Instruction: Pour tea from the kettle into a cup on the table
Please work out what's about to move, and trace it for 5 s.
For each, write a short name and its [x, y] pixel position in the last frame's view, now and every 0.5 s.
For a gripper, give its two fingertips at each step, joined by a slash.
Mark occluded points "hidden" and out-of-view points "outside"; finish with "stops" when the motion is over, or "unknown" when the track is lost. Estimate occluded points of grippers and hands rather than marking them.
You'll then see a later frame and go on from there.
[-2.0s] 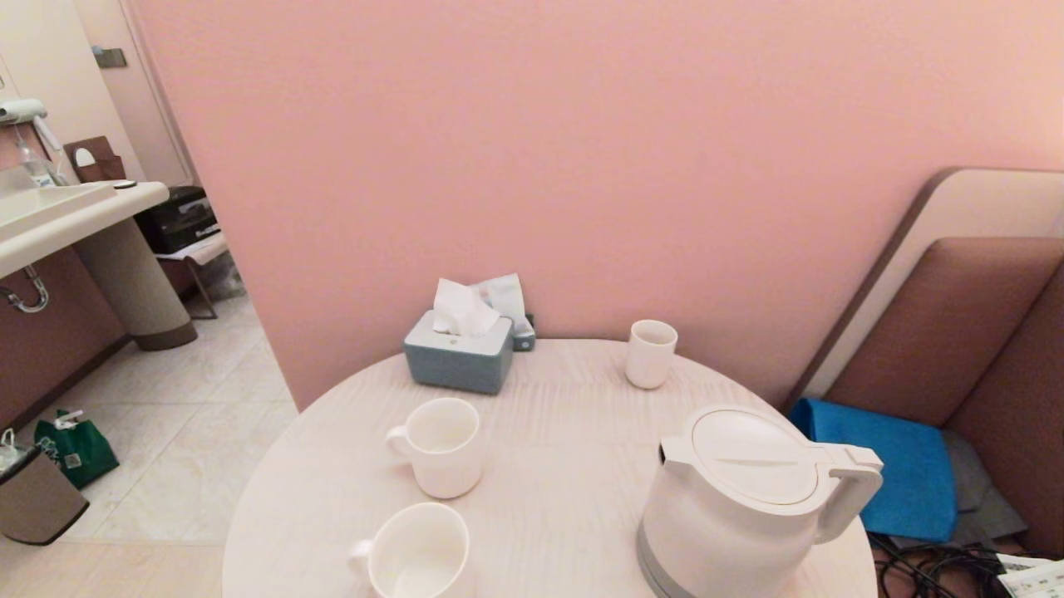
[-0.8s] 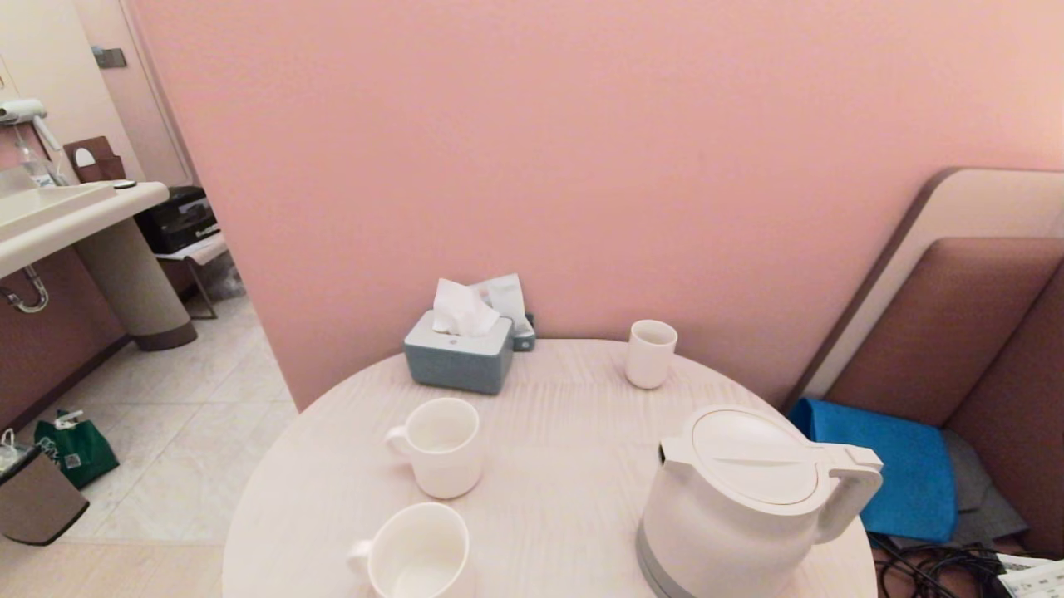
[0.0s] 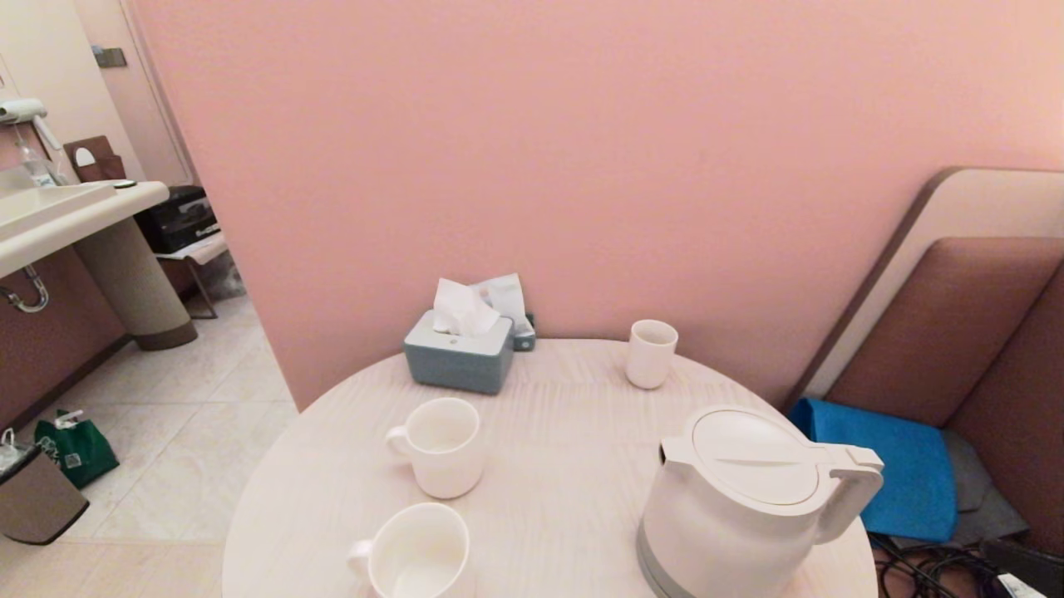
robot's right gripper: [975, 539]/[978, 539] [887, 539]/[889, 539] [877, 540]/[879, 540] [854, 541]/[890, 537] [840, 562]/[901, 551] [824, 530]/[899, 520] [820, 521]/[901, 514] [800, 490]/[882, 487] [787, 480]/[867, 478] [801, 481]/[855, 481] [825, 484]/[837, 484]

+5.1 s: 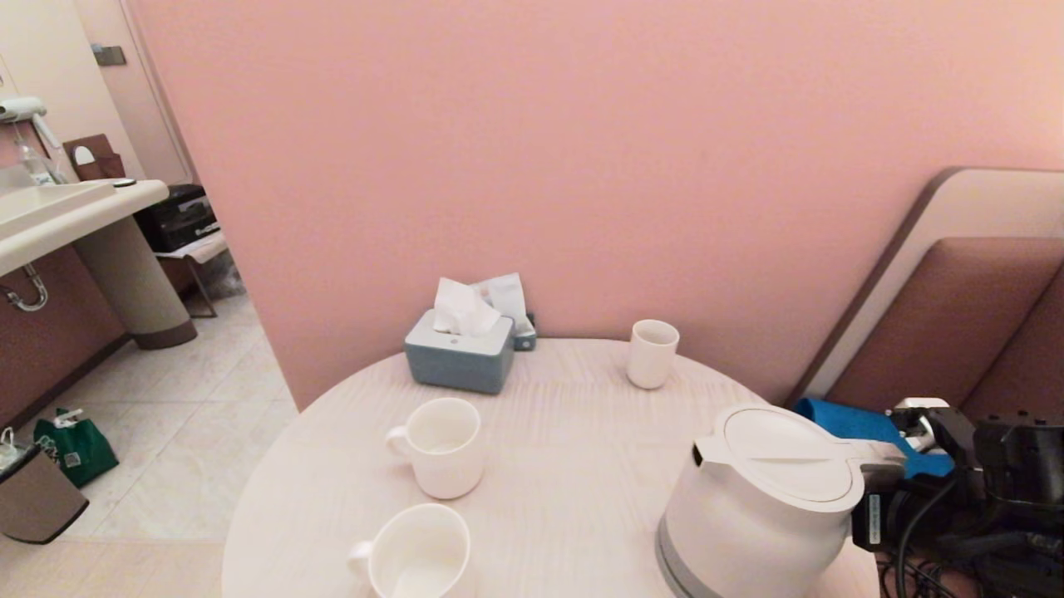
white electric kettle: [766, 513] [768, 512] [785, 463] [766, 398] [703, 365] [617, 365] [553, 395] [536, 404] [531, 394] [542, 384] [540, 374]
robot's right gripper: [825, 485]/[837, 485] [824, 470]/[838, 470] [841, 420]/[857, 421] [841, 336]/[859, 337] [769, 305]/[787, 304] [682, 303]/[699, 301] [626, 333]/[642, 329] [600, 336]/[616, 331] [595, 325]/[610, 320] [601, 319]/[616, 313] [595, 307]/[609, 300]

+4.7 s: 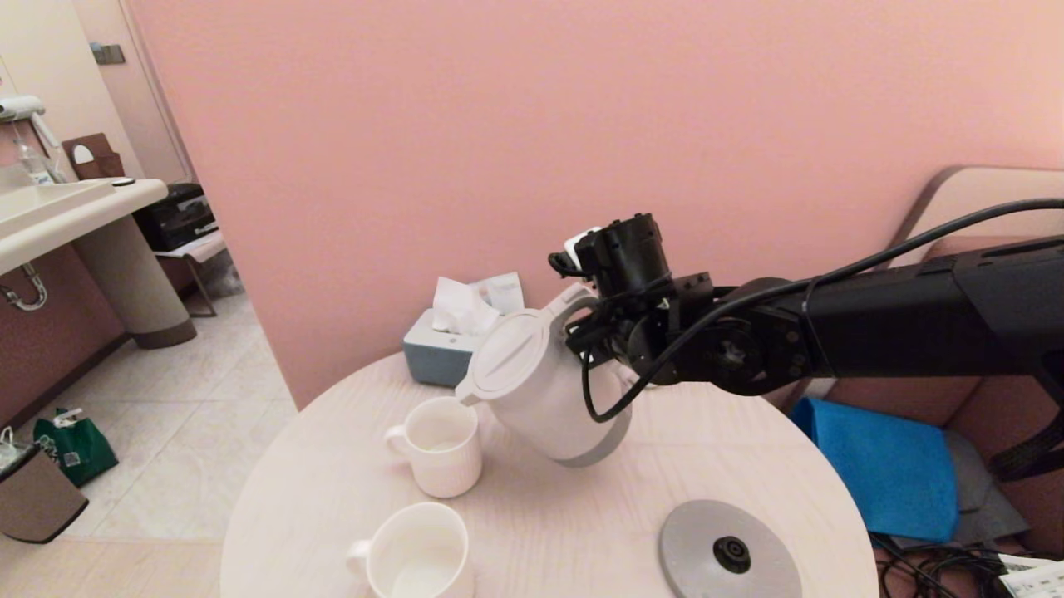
white electric kettle: [544, 379] [539, 371] [537, 367] [535, 364] [534, 362] [534, 360] [534, 364] [527, 378] [540, 404] [554, 431] [562, 456]
robot's right gripper: [601, 314]/[615, 308] [592, 305]/[606, 298] [590, 293]/[604, 286] [586, 291]/[599, 283] [582, 288]/[596, 279] [583, 287]/[596, 279] [582, 291]/[596, 282] [586, 313]/[601, 308] [610, 329]/[626, 326] [635, 355]/[652, 353] [644, 378]/[663, 375]

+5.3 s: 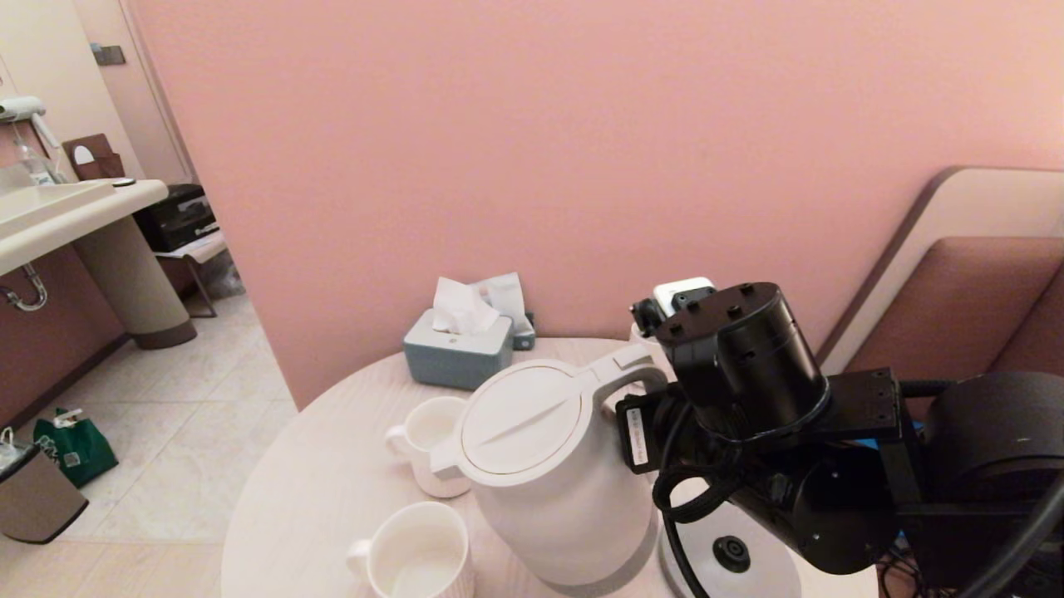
white electric kettle: [557, 470] [554, 472] [552, 470] [551, 468] [548, 465] [546, 459] [545, 453] stops
robot's right gripper: [641, 389]/[660, 385] [632, 382]/[651, 376] [622, 388]/[640, 379] [606, 368]/[623, 357] [594, 366]/[611, 354] [588, 363]/[604, 351] [582, 358]/[597, 344] [579, 354]/[593, 340] stops

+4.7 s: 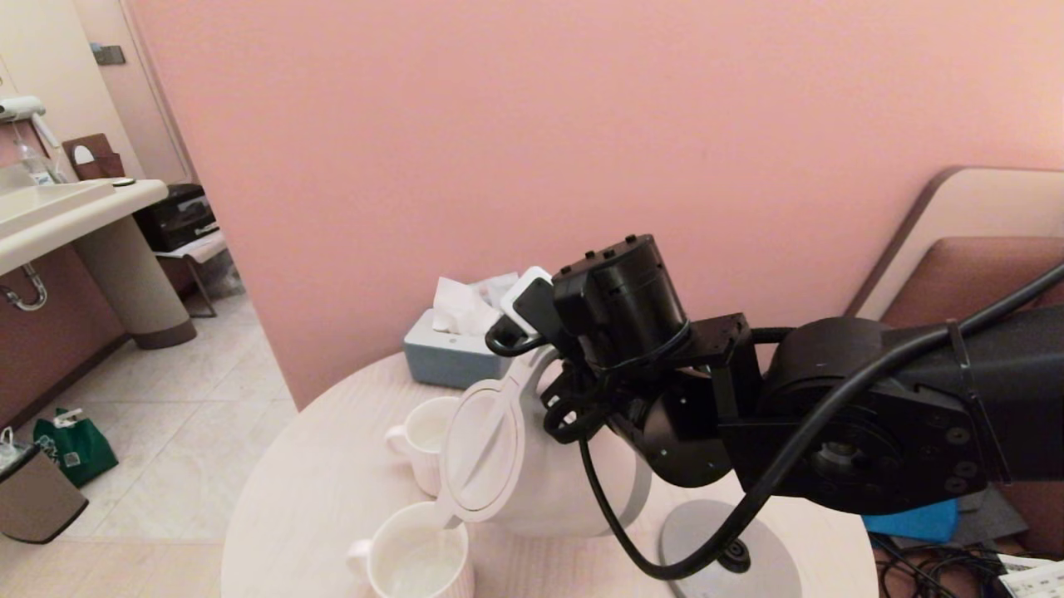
white electric kettle: [545, 445] [545, 445] [545, 445] [544, 449] [542, 452] [542, 455] [584, 455] [659, 458] [737, 476] [783, 500] [785, 494]
robot's right gripper: [577, 351]/[590, 337] [577, 351]/[591, 338] [577, 351]/[591, 337] [577, 348]/[591, 335] [577, 351]/[591, 338] [603, 367]/[620, 358] [659, 376]/[677, 374] [737, 388]/[755, 389] [830, 414]/[851, 418] [864, 444]/[883, 450] [861, 439]/[878, 445]

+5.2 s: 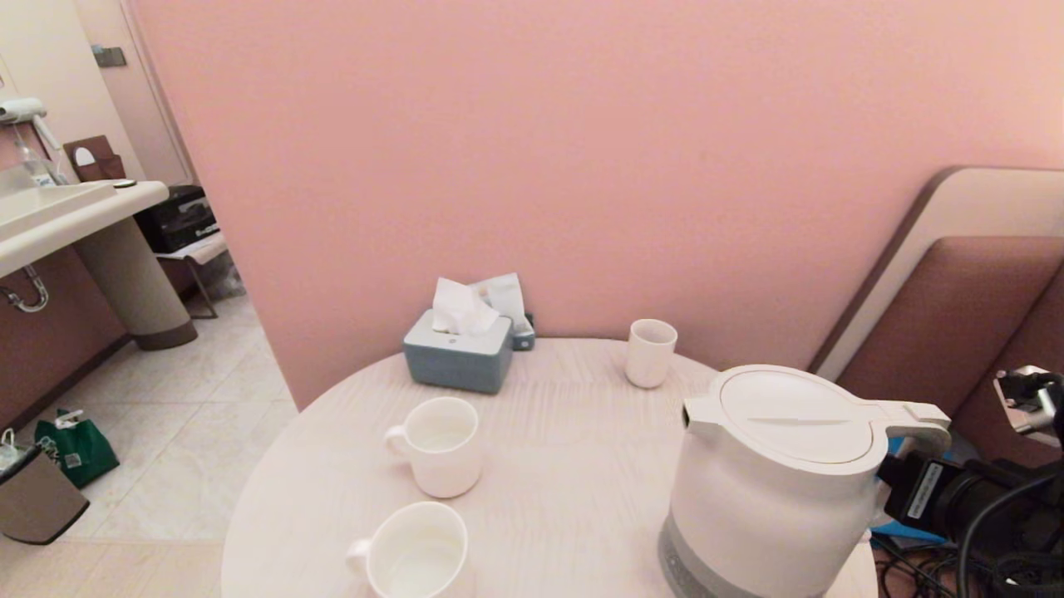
white electric kettle: [785, 492] [784, 507] [770, 507] [770, 506] [771, 505] [769, 508] [766, 514] [763, 519] stops
robot's right gripper: [860, 445]/[878, 451] [859, 463]/[878, 469] [845, 466]/[863, 472] [834, 469]/[852, 475] [846, 471]/[862, 475] [854, 490]/[869, 493] [851, 484]/[865, 486] [836, 500]/[850, 501] stops

